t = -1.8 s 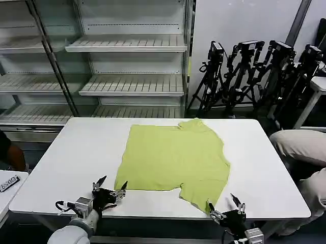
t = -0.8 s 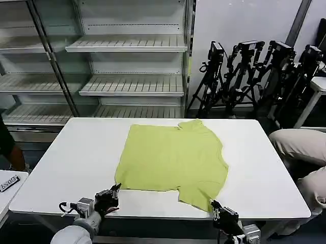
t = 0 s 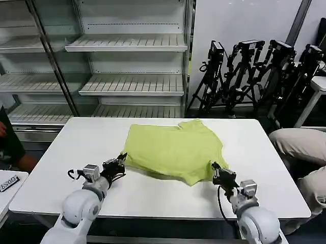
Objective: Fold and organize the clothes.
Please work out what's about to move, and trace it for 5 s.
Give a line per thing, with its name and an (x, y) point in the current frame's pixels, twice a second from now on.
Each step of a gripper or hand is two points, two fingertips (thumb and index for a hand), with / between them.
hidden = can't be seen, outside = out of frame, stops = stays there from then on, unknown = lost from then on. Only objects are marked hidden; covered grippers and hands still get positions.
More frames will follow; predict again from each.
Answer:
lime green T-shirt: (175, 150) (175, 147) (175, 146) (175, 146) (175, 146) (172, 154) (169, 166) (169, 172) stops
human hand: (6, 128)/(5, 136) (18, 162)/(14, 170) (18, 172)/(14, 182) (19, 174)/(14, 183) (20, 178)/(15, 185) (20, 178)/(16, 184) (22, 177)/(18, 182) (21, 176)/(11, 185) (8, 177)/(9, 185) (12, 177)/(10, 185) (20, 176)/(11, 186)
robot's left gripper: (127, 152)/(127, 152) (128, 150)/(129, 150) (115, 148)/(130, 148) (121, 157)/(122, 157) (122, 162)/(122, 162) (119, 170)/(119, 170) (110, 185)/(110, 185) (96, 177)/(115, 181) (108, 152)/(126, 156) (112, 141)/(127, 145) (114, 142)/(128, 145)
robot's right gripper: (211, 152)/(211, 152) (209, 145)/(209, 145) (207, 149)/(223, 146) (222, 163)/(222, 163) (221, 167)/(221, 167) (220, 174)/(220, 174) (225, 191)/(225, 191) (217, 178)/(236, 174) (206, 143)/(223, 141) (196, 131)/(211, 129) (192, 133)/(206, 132)

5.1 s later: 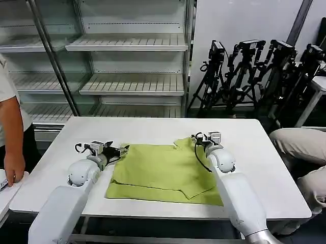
lime green T-shirt: (169, 173) (169, 173) (169, 172) (169, 172) (169, 175) (169, 178) (169, 180) stops
human hand: (21, 176)/(11, 186) (26, 173)/(17, 182) (27, 172)/(20, 181) (26, 171)/(19, 180) (25, 173)/(18, 181) (23, 176)/(17, 182) (22, 176)/(16, 182) (23, 173)/(15, 180) (23, 172)/(15, 180) (21, 175)/(15, 181) (20, 177)/(14, 182)
robot's left gripper: (115, 142)/(129, 145) (125, 145)/(125, 145) (126, 143)/(127, 143) (123, 145)/(124, 145) (123, 153)/(123, 153) (121, 154)/(121, 154) (121, 158)/(121, 158) (117, 159)/(117, 159) (110, 159)/(125, 163) (107, 160)/(124, 164) (116, 168)/(121, 169)
robot's right gripper: (191, 134)/(205, 133) (197, 135)/(197, 135) (198, 132)/(198, 132) (198, 136)/(198, 136) (202, 146)/(202, 146) (209, 150)/(209, 150) (213, 155)/(213, 155) (212, 161)/(212, 161) (204, 163)/(221, 160) (208, 163)/(226, 159) (212, 163)/(230, 159)

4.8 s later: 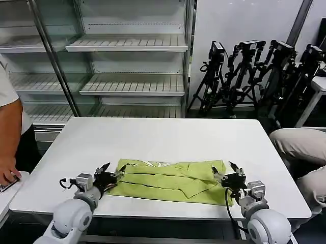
lime green T-shirt: (169, 181) (165, 181) (160, 181) (155, 181) (135, 179) (142, 178) (150, 178) stops
human hand: (21, 177)/(14, 181) (20, 177)/(14, 182) (19, 177)/(13, 182) (17, 177)/(13, 182) (18, 177)/(13, 182) (12, 174)/(5, 178) outside outside outside outside outside
robot's left gripper: (110, 164)/(126, 166) (121, 171)/(121, 171) (123, 173)/(124, 173) (104, 168)/(104, 168) (81, 156)/(82, 156) (133, 163)/(133, 163) (157, 165)/(158, 165) (158, 157)/(175, 161) (131, 156)/(148, 158) (123, 171)/(124, 171) (127, 174)/(128, 174)

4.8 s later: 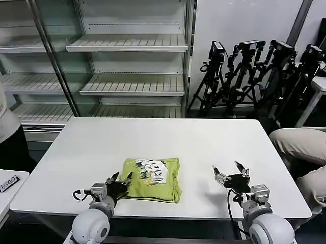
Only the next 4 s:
lime green T-shirt: (151, 179) (145, 179) (103, 178) (72, 173) (97, 172) (140, 169) (155, 166) (167, 170) (167, 170)
human hand: outside outside (17, 113)/(14, 116) outside outside outside (18, 107)/(15, 110) (22, 105)/(20, 110) outside
robot's left gripper: (125, 174)/(126, 174) (129, 175)/(129, 175) (87, 172)/(87, 172) (38, 151)/(38, 151) (124, 173)/(125, 173) (161, 159)/(161, 160) (162, 149)/(181, 150) (147, 138)/(165, 140) (101, 137)/(119, 142)
robot's right gripper: (213, 162)/(231, 159) (213, 163)/(231, 160) (213, 163)/(232, 160) (215, 163)/(233, 159) (217, 161)/(236, 157) (222, 151)/(241, 148) (225, 146)/(244, 142) (222, 143)/(241, 140) (217, 138)/(236, 133)

